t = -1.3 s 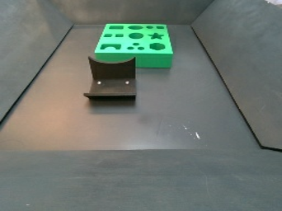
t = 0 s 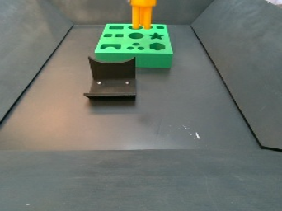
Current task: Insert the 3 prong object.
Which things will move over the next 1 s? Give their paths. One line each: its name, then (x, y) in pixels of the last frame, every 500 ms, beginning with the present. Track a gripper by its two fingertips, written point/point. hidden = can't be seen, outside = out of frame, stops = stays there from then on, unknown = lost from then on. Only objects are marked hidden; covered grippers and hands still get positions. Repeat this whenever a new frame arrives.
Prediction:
orange three-prong peg: (142, 10) (135, 18) (135, 24)
robot gripper: (130, 3)/(155, 1) (122, 15)/(147, 13) (121, 24)/(146, 21)

